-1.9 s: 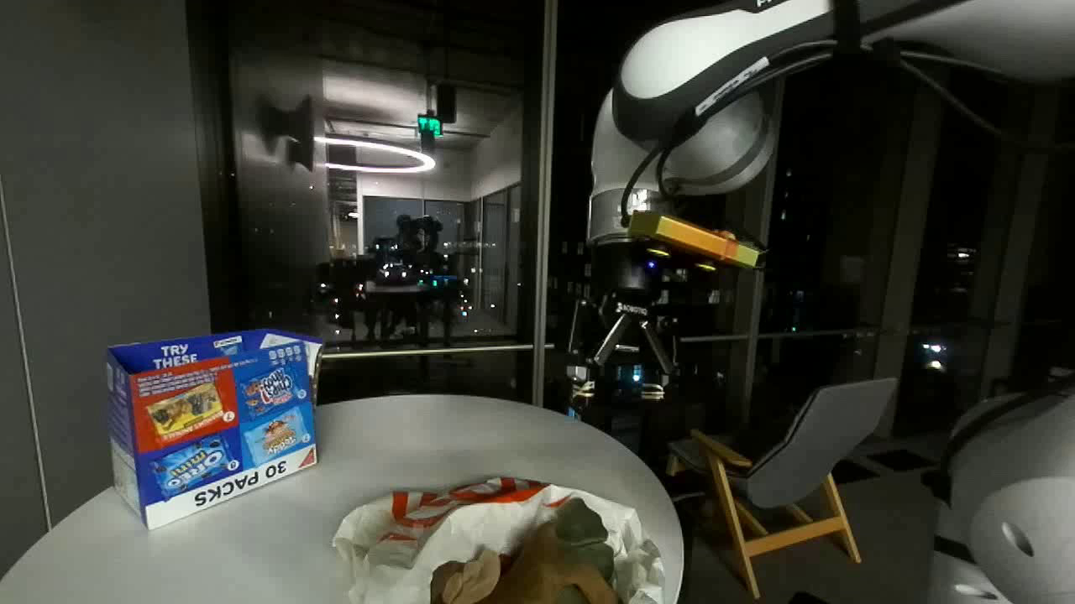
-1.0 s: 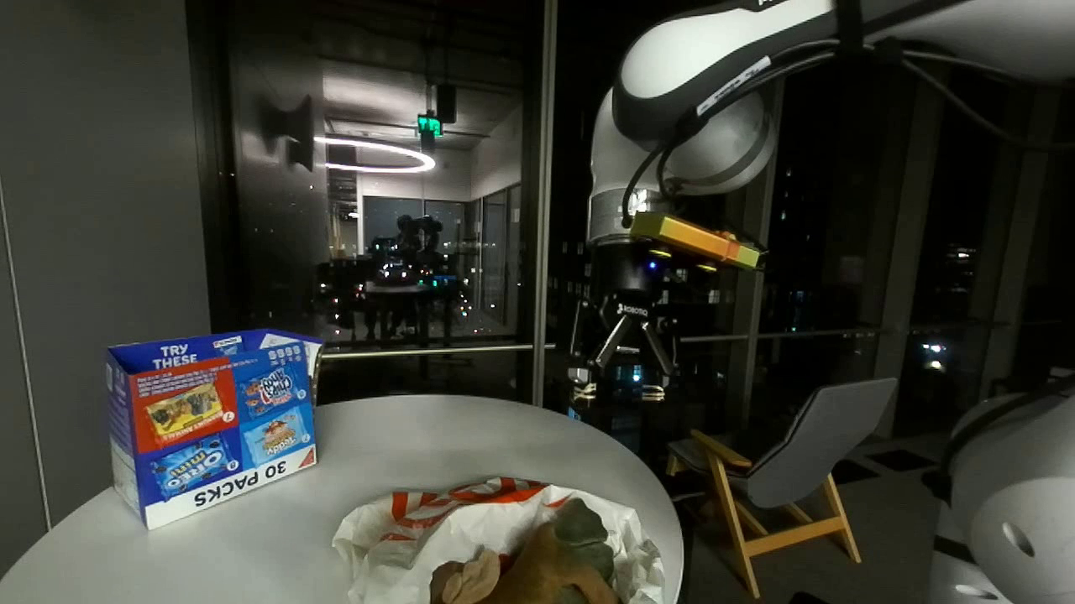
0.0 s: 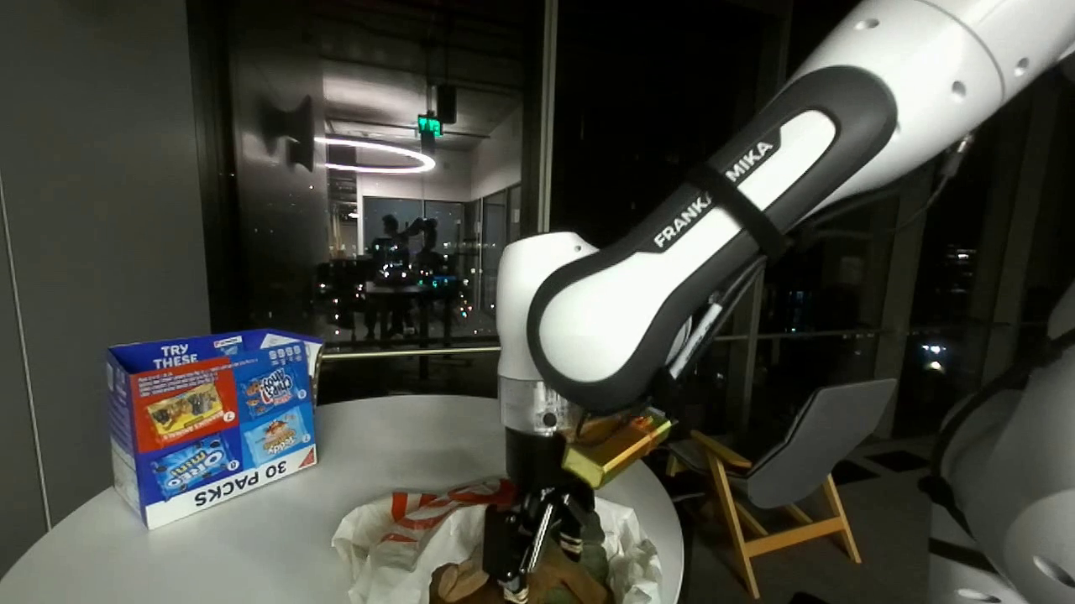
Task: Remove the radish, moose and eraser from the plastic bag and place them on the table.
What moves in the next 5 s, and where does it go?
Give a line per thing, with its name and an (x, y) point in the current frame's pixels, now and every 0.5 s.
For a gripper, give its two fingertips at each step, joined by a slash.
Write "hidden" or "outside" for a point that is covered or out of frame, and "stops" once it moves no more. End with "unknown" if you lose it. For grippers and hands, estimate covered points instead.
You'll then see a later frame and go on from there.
brown plush moose: (521, 592) (521, 587) (529, 557) (535, 473) (511, 407) (508, 386) (545, 361) (601, 329) (655, 315) (572, 345) (457, 395)
plush radish with green leaves: (571, 547) (569, 552) (567, 538) (559, 537) (545, 544) (526, 570) hidden hidden hidden hidden (559, 537)
white and orange plastic bag: (497, 559) (494, 554) (485, 547) (483, 535) (487, 519) (483, 509) (504, 495) (526, 485) (535, 492) (527, 504) (522, 512)
gripper: (570, 555)/(521, 602) (558, 562)/(522, 601) (546, 542)/(535, 551) (551, 449)/(544, 453) (510, 373)/(502, 378) (533, 355)/(527, 360) (596, 310)/(590, 315) (651, 278)/(647, 284) (679, 299)/(675, 306) (601, 304)/(596, 310) (471, 370)/(464, 376)

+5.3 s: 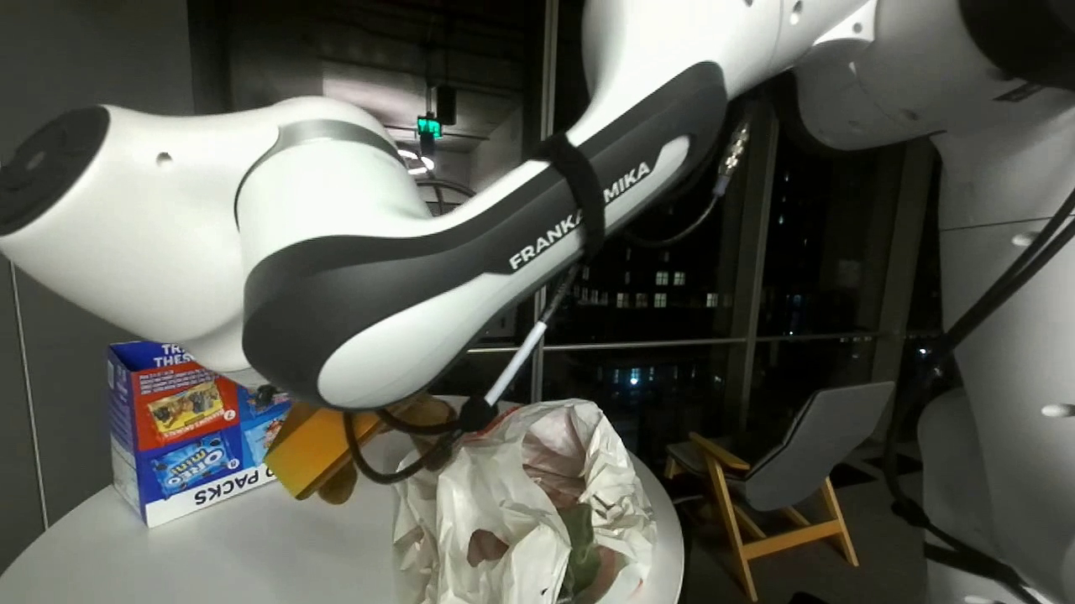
brown plush moose: (370, 438) (307, 483) (279, 559) stops
plush radish with green leaves: (559, 537) (559, 537) (559, 537) (559, 537) (559, 537) (559, 538) (556, 538) (550, 531) (554, 538) (558, 546) (561, 512)
dark gray eraser: hidden hidden hidden hidden hidden hidden (546, 571) (541, 567) (543, 571) (546, 574) (551, 549)
gripper: (395, 405)/(389, 412) (335, 450)/(323, 464) (346, 463)/(297, 513) (471, 414)/(407, 460) (613, 427)/(551, 463) (649, 477)/(588, 512) (612, 479)/(553, 512) (570, 490)/(508, 515) (575, 528)/(514, 553) (558, 554)/(519, 569) (552, 525)/(525, 535)

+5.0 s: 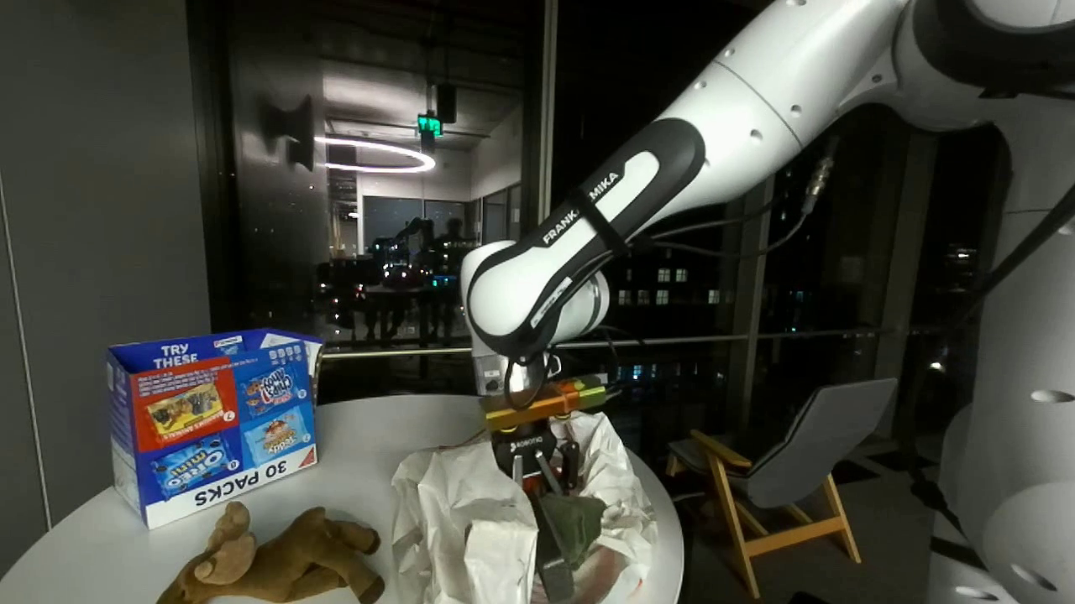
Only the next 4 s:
plush radish with green leaves: (561, 512) (599, 458) (580, 437) (553, 420) (455, 428) (361, 445) (301, 494) (282, 514) (282, 510)
dark gray eraser: (551, 549) (603, 489) (590, 473) (568, 462) (472, 464) (380, 478) (325, 548) (306, 599) (304, 602)
gripper: (552, 525)/(525, 535) (589, 478)/(563, 487) (613, 423)/(591, 432) (530, 420)/(508, 438) (385, 391)/(360, 416) (360, 452)/(340, 478) (298, 485)/(259, 530) (373, 425)/(320, 473) (484, 409)/(423, 445)

